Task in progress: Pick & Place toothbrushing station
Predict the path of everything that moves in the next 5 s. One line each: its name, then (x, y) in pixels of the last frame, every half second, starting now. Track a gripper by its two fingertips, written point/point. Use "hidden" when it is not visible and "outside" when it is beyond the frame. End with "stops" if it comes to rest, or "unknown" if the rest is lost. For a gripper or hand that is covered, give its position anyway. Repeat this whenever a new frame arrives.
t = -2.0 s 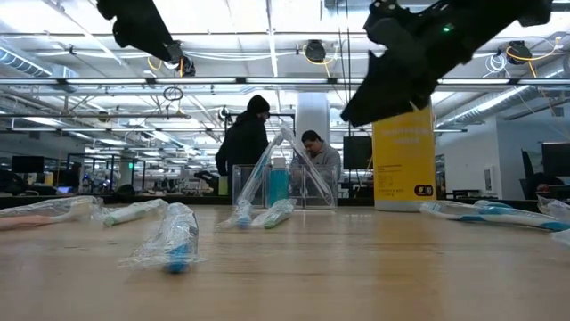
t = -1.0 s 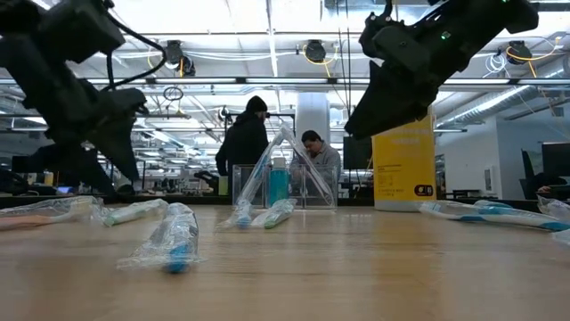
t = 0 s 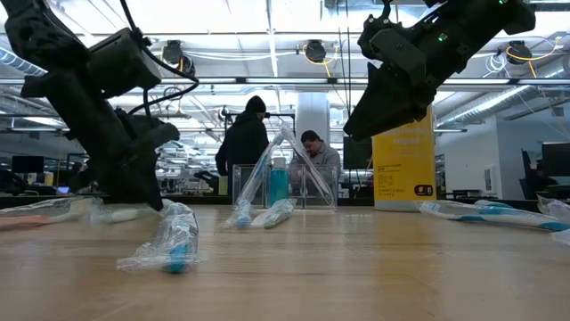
wrapped green toothbrush: (130, 214) (142, 182) (218, 101) (241, 104) (256, 120) (255, 132) (250, 152) (251, 160) (256, 160) stops
robot's left gripper: (149, 216)/(155, 214) (192, 167)/(193, 166) (229, 61)/(229, 61) (259, 69)/(259, 69) (263, 96)/(263, 96) (260, 85)/(260, 85) (255, 123)/(256, 123) (256, 139)/(258, 139) (253, 142)/(261, 141) (245, 132)/(257, 130) (247, 130)/(258, 128)
robot's right gripper: (347, 130)/(356, 137) (347, 130)/(356, 137) (347, 130)/(355, 136) (344, 133)/(353, 138) (351, 139)/(359, 144) (359, 149)/(365, 154) (360, 150)/(366, 155) (360, 149)/(366, 155) (373, 155)/(381, 163) (449, 136)/(465, 145) (483, 184)/(509, 190)

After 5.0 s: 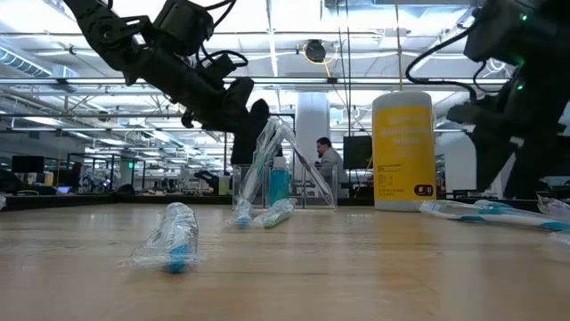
small blue mouthwash bottle: (493, 208) (493, 208) (494, 208) (495, 209) (445, 206) (392, 202) (368, 207) (359, 211) (359, 211) (359, 211) (354, 205)
robot's left gripper: (247, 130)/(258, 128) (248, 129)/(259, 126) (248, 128)/(259, 125) (248, 129)/(259, 125) (255, 124)/(265, 120) (275, 97)/(283, 86) (281, 84)/(287, 72) (277, 100)/(283, 88) (275, 106)/(281, 94) stops
robot's right gripper: (480, 186)/(506, 193) (463, 204)/(487, 214) (467, 207)/(485, 214) (461, 203)/(475, 210) (426, 174)/(435, 183) (374, 81)/(376, 93) (360, 91)/(360, 100) (327, 154)/(328, 159) (350, 205)/(349, 205) (352, 227)/(352, 224) (336, 208)/(337, 209)

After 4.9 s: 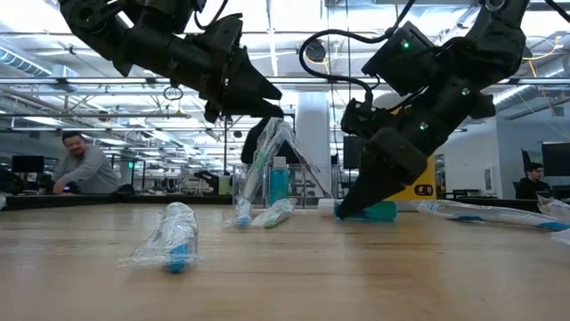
small blue mouthwash bottle: (357, 210) (334, 178) (311, 146) (306, 142) (301, 135) (299, 132) (299, 134) (300, 134) (296, 126) (289, 131) (281, 140)
robot's left gripper: (274, 107)/(280, 95) (265, 131)/(273, 110) (277, 141)/(287, 120) (277, 142)/(287, 121) (284, 131)/(294, 111) (282, 136)/(292, 117) (285, 132)/(292, 117) (286, 130)/(291, 119) (284, 126)/(289, 116) (267, 97)/(271, 93) (277, 126)/(280, 124)
robot's right gripper: (343, 216)/(343, 216) (299, 149)/(301, 149) (297, 147)/(300, 146) (295, 144)/(298, 143) (284, 126)/(288, 127) (285, 129)/(288, 128) (285, 130)/(289, 128) (285, 131)/(289, 129) (290, 117)/(297, 114) (335, 101)/(342, 104) (342, 113)/(348, 114)

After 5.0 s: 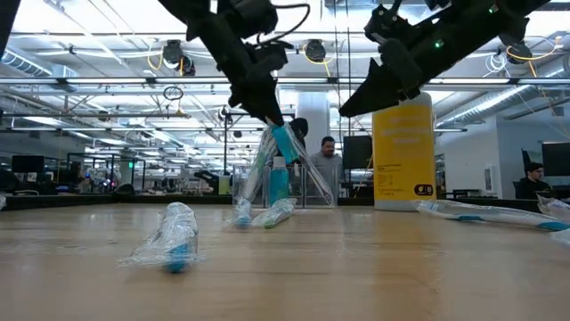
small blue mouthwash bottle: (281, 140) (284, 174) (282, 181) stops
wrapped blue and white toothbrush: (495, 216) (495, 216) (495, 216) (495, 216) (495, 216) (495, 216) (497, 217) (496, 216) (467, 202) (405, 154) (335, 100)
robot's left gripper: (277, 126)/(280, 124) (281, 152)/(284, 152) (278, 150)/(283, 152) (264, 109)/(270, 106) (239, 84)/(241, 76) (240, 95)/(243, 88) (233, 107)/(236, 99) (233, 106)/(237, 98) (240, 96)/(243, 87) (240, 92)/(242, 82) (244, 86)/(246, 76)
robot's right gripper: (342, 113)/(348, 114) (345, 120)/(351, 120) (346, 120)/(351, 121) (344, 117)/(351, 120) (339, 55)/(343, 71) (453, 168)/(470, 173) (446, 208)/(461, 211) (449, 222)/(455, 223) (413, 199)/(413, 200) (346, 70)/(346, 70) (315, 51)/(315, 51)

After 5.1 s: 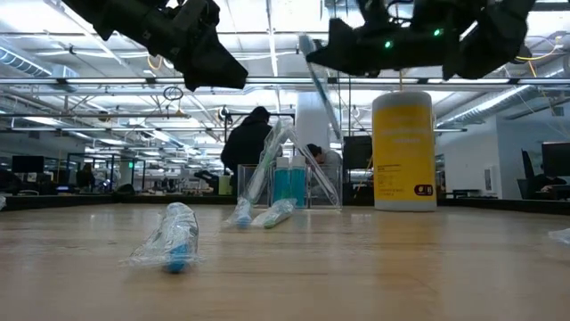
wrapped blue and white toothbrush: (322, 89) (318, 125) (316, 145) (314, 156) (313, 162) stops
robot's left gripper: (245, 85)/(247, 75) (243, 89)/(245, 80) (241, 91)/(243, 82) (241, 91)/(243, 82) (241, 92)/(244, 81) (240, 91)/(244, 78) (218, 96)/(217, 77) (86, 156)/(102, 143) outside outside outside
robot's right gripper: (308, 59)/(309, 59) (305, 103)/(305, 103) (310, 133)/(310, 133) (309, 137)/(311, 137) (308, 124)/(318, 124) (315, 96)/(326, 97) (332, 85)/(341, 89) (329, 89)/(333, 95) (327, 96)/(333, 102) stops

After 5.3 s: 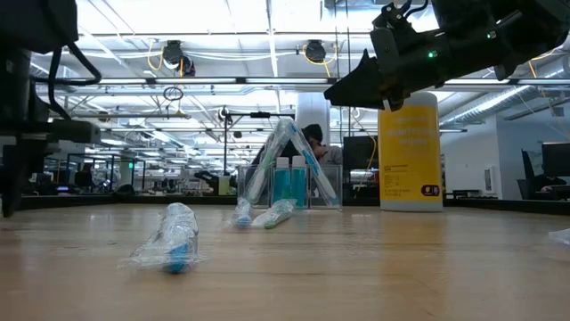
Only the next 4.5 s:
wrapped pink toothbrush: hidden hidden hidden hidden (39, 199) (118, 162) (233, 114) (258, 96) (267, 111) (268, 128)
robot's left gripper: outside outside outside outside (57, 202)/(59, 202) (154, 148)/(154, 148) (252, 98)/(252, 98) (272, 76)/(272, 76) (277, 89)/(277, 89) (274, 108)/(275, 108)
robot's right gripper: (326, 95)/(332, 101) (327, 97)/(333, 102) (328, 99)/(334, 105) (333, 114)/(339, 119) (336, 121)/(342, 127) (343, 128)/(349, 134) (344, 132)/(350, 137) (344, 132)/(350, 137) (345, 133)/(351, 138) (352, 143)/(358, 148)

